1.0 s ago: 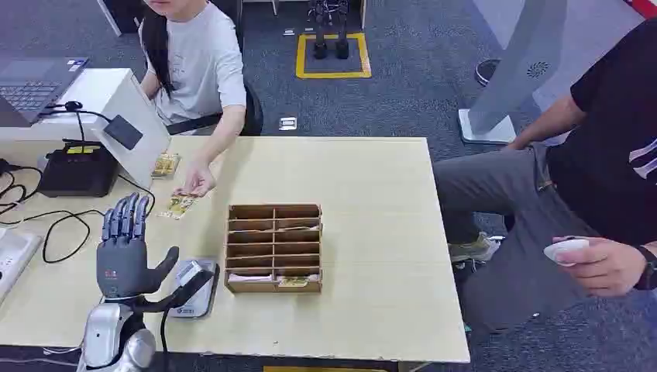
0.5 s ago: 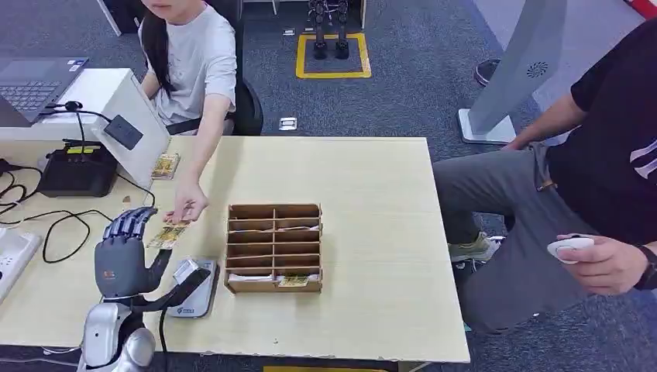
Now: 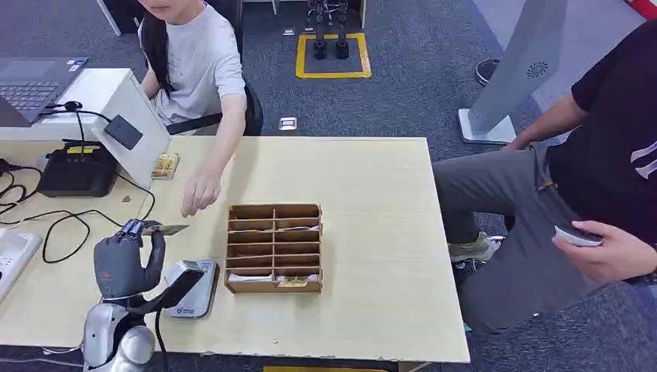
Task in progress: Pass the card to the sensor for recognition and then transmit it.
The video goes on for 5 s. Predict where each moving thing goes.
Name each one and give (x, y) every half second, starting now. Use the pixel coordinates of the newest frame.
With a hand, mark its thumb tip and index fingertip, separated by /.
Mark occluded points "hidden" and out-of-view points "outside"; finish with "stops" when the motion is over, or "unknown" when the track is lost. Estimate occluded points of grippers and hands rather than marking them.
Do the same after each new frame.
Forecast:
gold printed card: (164, 229) (175, 247) (186, 265) (185, 272) (192, 272) (165, 223) (139, 182) (161, 163) (166, 162) (164, 166) (162, 171)
gold printed card: (165, 163) (166, 159) (167, 155) (233, 227) (260, 282) stops
wooden slotted organizer: (274, 249) (281, 251) (288, 252) stops
white computer mouse: (578, 236) (568, 251) (557, 265) (544, 268) (564, 243) (534, 229) (523, 216) (591, 186) (628, 166) (602, 169) (564, 176)
five-fingered robot hand: (157, 232)/(157, 224) (164, 249)/(163, 239) (171, 265)/(168, 254) (174, 274)/(167, 262) (184, 275)/(177, 262) (151, 227)/(143, 220) (131, 186)/(123, 177) (163, 194)/(123, 155) (199, 273)/(186, 208) (220, 301)/(223, 238) (239, 312)/(250, 258)
human hand on the left: (185, 213)/(191, 215) (179, 180)/(183, 184) (174, 147)/(176, 153) (230, 218)/(240, 224) (253, 287)/(270, 302) (183, 146)/(189, 157) (159, 166)/(162, 173) (174, 159)/(177, 165) (173, 154)/(180, 162) (166, 157)/(173, 166) (160, 162)/(166, 170)
human hand on the right: (573, 223)/(553, 239) (561, 237)/(545, 256) (549, 252)/(537, 273) (535, 256)/(526, 278) (562, 228)/(538, 248) (525, 215)/(513, 234) (521, 203)/(502, 218) (607, 181)/(563, 181) (645, 163)/(601, 161) (616, 165)/(578, 166) (575, 172)/(543, 177)

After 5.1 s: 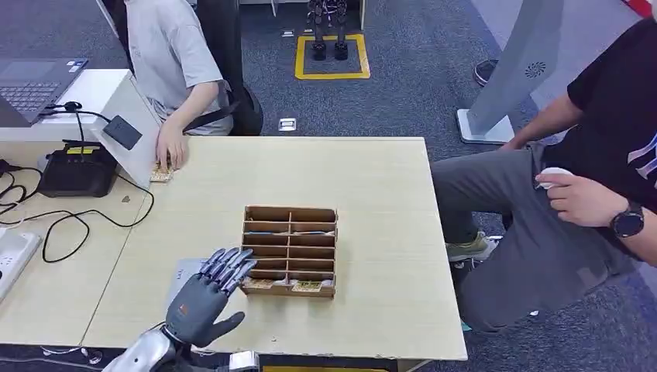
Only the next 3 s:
gold printed card: (260, 284) (260, 284) (260, 284) (258, 286) (237, 251) (189, 172) (159, 137)
wooden slotted organizer: (289, 253) (289, 253) (289, 253) (287, 257) (283, 263) stops
white computer mouse: (556, 178) (550, 182) (543, 187) (564, 169) (584, 129) (537, 132) (491, 156)
five-fingered robot hand: (242, 314)/(256, 262) (250, 312)/(263, 258) (259, 310)/(271, 254) (256, 303)/(268, 268) (234, 254)/(242, 246) (187, 172)/(189, 161) (160, 135)/(157, 122)
human hand on the left: (159, 163)/(164, 171) (154, 168)/(161, 175) (149, 173)/(158, 180) (146, 178)/(158, 183) (151, 175)/(162, 179) (157, 152)/(168, 162) (164, 123)/(178, 144)
human hand on the right: (567, 174)/(536, 179) (559, 178)/(530, 183) (551, 183)/(525, 187) (577, 167)/(546, 170) (603, 127)/(564, 131) (556, 125)/(520, 136) (507, 149)/(475, 160)

